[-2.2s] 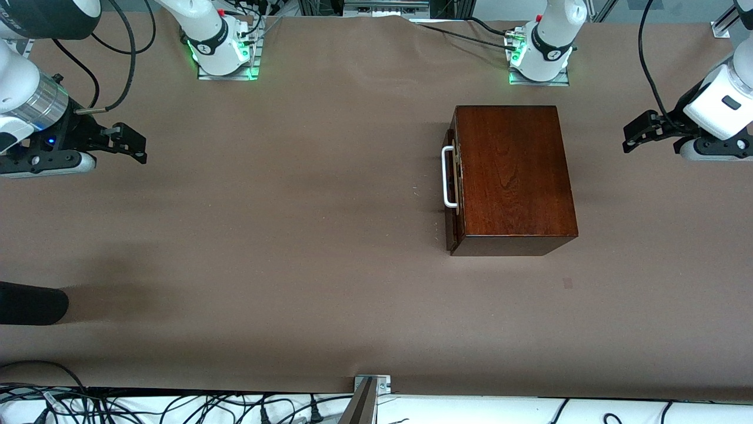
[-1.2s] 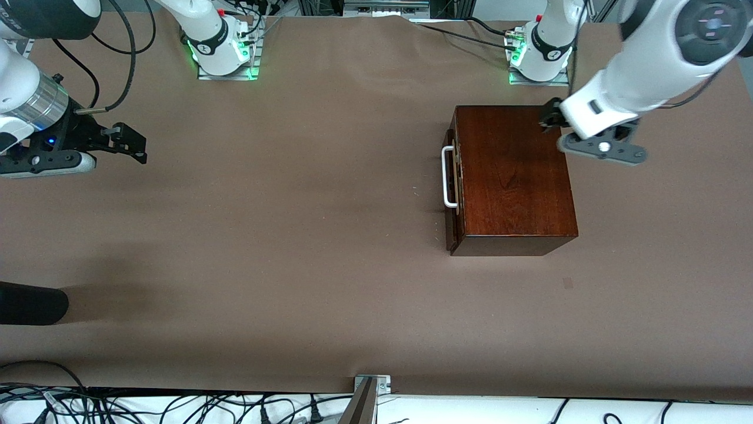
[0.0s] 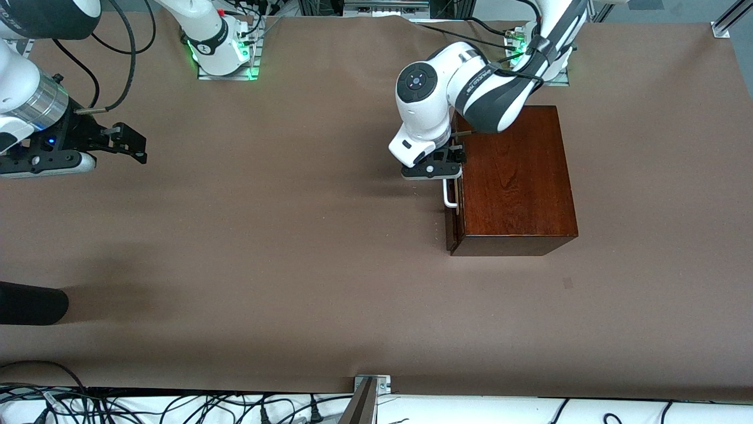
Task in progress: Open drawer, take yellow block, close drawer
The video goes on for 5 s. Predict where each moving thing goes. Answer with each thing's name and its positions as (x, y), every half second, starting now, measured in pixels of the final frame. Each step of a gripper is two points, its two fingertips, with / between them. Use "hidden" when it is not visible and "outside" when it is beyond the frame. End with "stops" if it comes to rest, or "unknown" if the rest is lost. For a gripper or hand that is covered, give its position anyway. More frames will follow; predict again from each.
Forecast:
wooden drawer with white handle: (502, 177) (502, 177) (501, 177) (493, 177) (466, 177) (454, 177) (442, 177) (435, 177) stops
yellow block: hidden hidden hidden (464, 180) (439, 180) (426, 181) (414, 181) (406, 181) stops
robot's left gripper: (420, 166)/(454, 164) (416, 167)/(449, 166) (413, 171)/(444, 169) (403, 171)/(435, 169) (377, 170)/(408, 169) (346, 166)/(378, 168) (355, 156)/(390, 158) (435, 163)/(479, 162) (549, 174)/(597, 180) (616, 172)/(664, 175) (612, 161)/(659, 165)
robot's right gripper: (97, 164)/(143, 160) (97, 164)/(143, 160) (97, 163)/(143, 159) (98, 162)/(143, 158) (96, 162)/(142, 158) (96, 162)/(141, 158) (96, 162)/(142, 159) (134, 159)/(179, 148) (245, 150)/(278, 123) (370, 167)/(387, 136) (407, 176)/(415, 147)

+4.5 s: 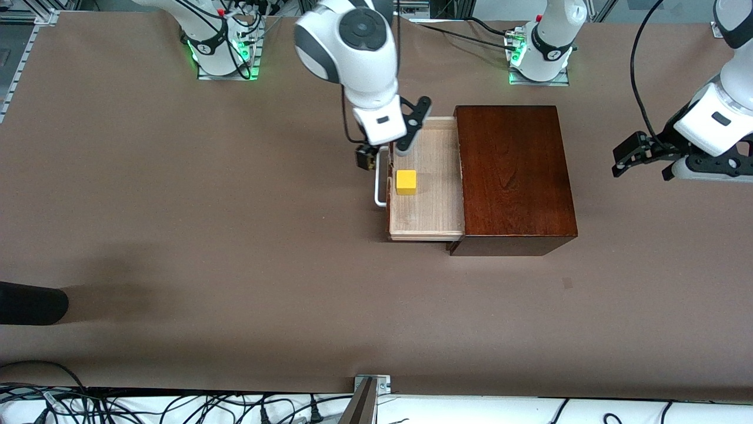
yellow block: (406, 181) (406, 181) (406, 181) (406, 182) (400, 185) (361, 190) (319, 194) (274, 199) (228, 203) (209, 205) (211, 204)
robot's left gripper: (616, 170)/(664, 174) (612, 161)/(659, 165) (607, 160)/(654, 164) (605, 159)/(652, 164) (605, 159)/(652, 164) (602, 159)/(649, 164) (572, 151)/(619, 161) (478, 112)/(517, 132) (397, 95)/(428, 119) (378, 120)/(394, 154) (365, 149)/(359, 178)
robot's right gripper: (374, 167)/(390, 137) (407, 176)/(415, 147) (406, 190)/(411, 161) (407, 196)/(410, 172) (409, 195)/(410, 178) (390, 186)/(397, 168) (270, 234)/(290, 215) (173, 220)/(193, 212) (192, 217)/(211, 213) (202, 209)/(220, 207) (187, 215)/(215, 212)

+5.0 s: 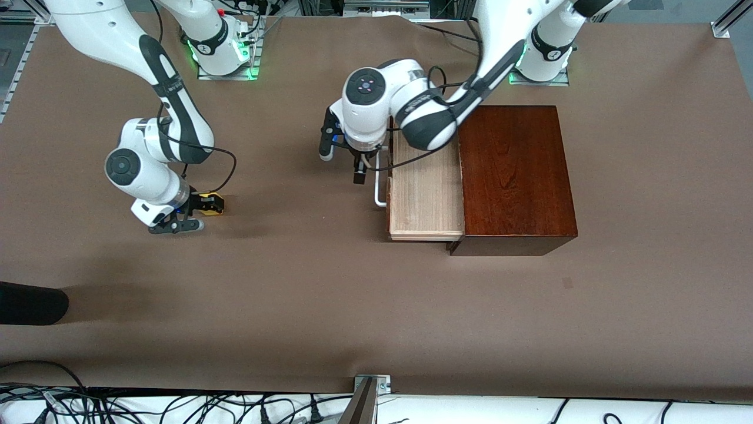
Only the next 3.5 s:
wooden drawer with white handle: (435, 177) (435, 177) (451, 177) (474, 177) (502, 177) stops
robot's left gripper: (365, 149)/(361, 179) (377, 156)/(373, 186) (384, 154)/(382, 184) (417, 156)/(416, 188) (435, 160)/(436, 192) (439, 161)/(441, 193) (428, 151)/(442, 185) (546, 171)/(586, 198)
robot's right gripper: (191, 213)/(217, 211) (147, 204)/(183, 198) (99, 153)/(143, 145) (68, 147)/(118, 141) stops

